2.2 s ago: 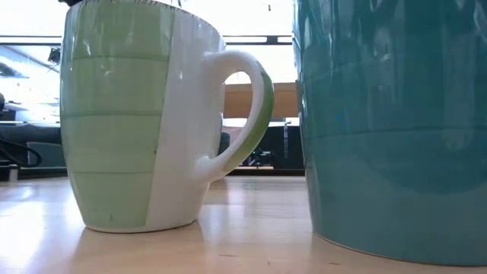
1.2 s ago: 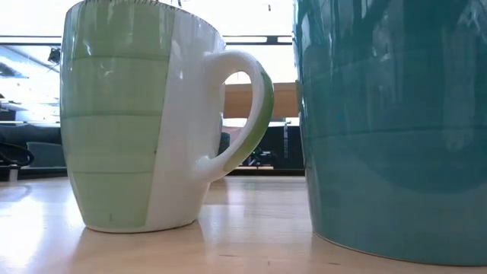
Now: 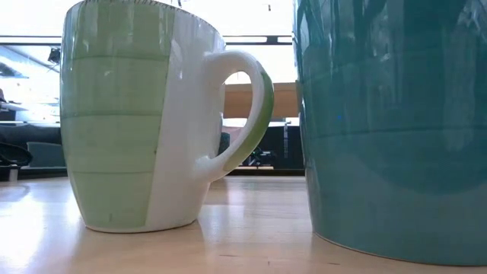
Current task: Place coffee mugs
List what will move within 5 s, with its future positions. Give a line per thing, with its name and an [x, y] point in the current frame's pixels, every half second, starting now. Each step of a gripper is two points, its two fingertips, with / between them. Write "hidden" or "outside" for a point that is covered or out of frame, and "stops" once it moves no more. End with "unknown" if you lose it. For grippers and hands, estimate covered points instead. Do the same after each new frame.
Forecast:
blue and white patterned mug: hidden hidden [170, 29] [178, 33] [182, 36] [192, 34] [195, 37] hidden hidden hidden [264, 56]
black robot gripper: outside [156, 32]/[164, 32] [158, 21]/[166, 21] [166, 23]/[173, 23] [170, 25]/[177, 25] [177, 25]/[185, 23] [181, 27]/[188, 25] [185, 52]/[193, 51] [205, 56]/[213, 54] [229, 53]/[237, 50] [243, 53]/[250, 49]

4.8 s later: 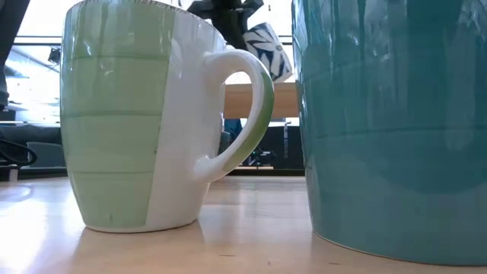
blue and white patterned mug: [265, 55] [262, 59] [260, 63] [258, 66] [260, 66] [262, 67] [264, 67] stops
black robot gripper: [243, 52]/[251, 48] [242, 54]/[249, 51] [240, 57]/[248, 54] [240, 59]/[247, 56] [243, 59]/[250, 57] [248, 60]/[255, 58] [254, 61]/[261, 58] [264, 62]/[270, 57] [270, 59]/[274, 55] [276, 56]/[281, 53] [278, 47]/[283, 44]

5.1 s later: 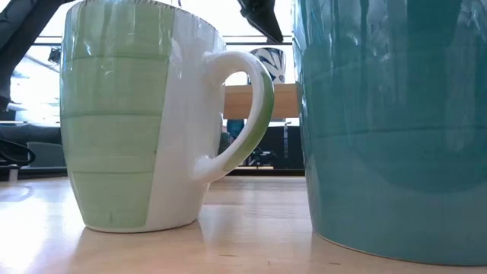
black robot gripper: [278, 43]/[282, 40] [226, 47]/[231, 46] [200, 49]/[211, 48] [161, 44]/[176, 44] outside outside outside outside [177, 47]/[184, 46] [196, 54]/[204, 52] [197, 60]/[204, 58]

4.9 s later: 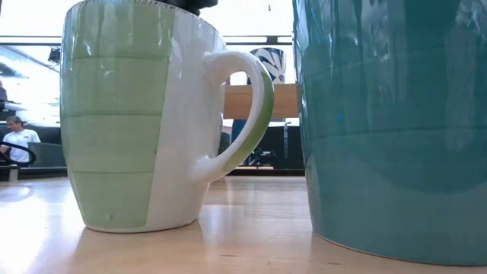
black robot gripper: [197, 59]/[205, 58] [195, 61]/[203, 59] [195, 62]/[204, 61] [194, 61]/[209, 59] [184, 59]/[202, 58] [172, 58]/[190, 56] [164, 49]/[182, 48] [156, 40]/[175, 38] outside outside outside

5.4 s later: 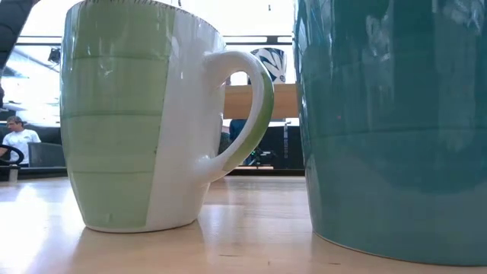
dark green and brown mug: hidden hidden hidden hidden hidden hidden [207, 0] [193, 9] [193, 18] [196, 24] [200, 34]
black robot gripper: outside outside outside outside outside outside outside outside [162, 7]/[170, 5] [165, 13]/[173, 11] [169, 22]/[177, 20]

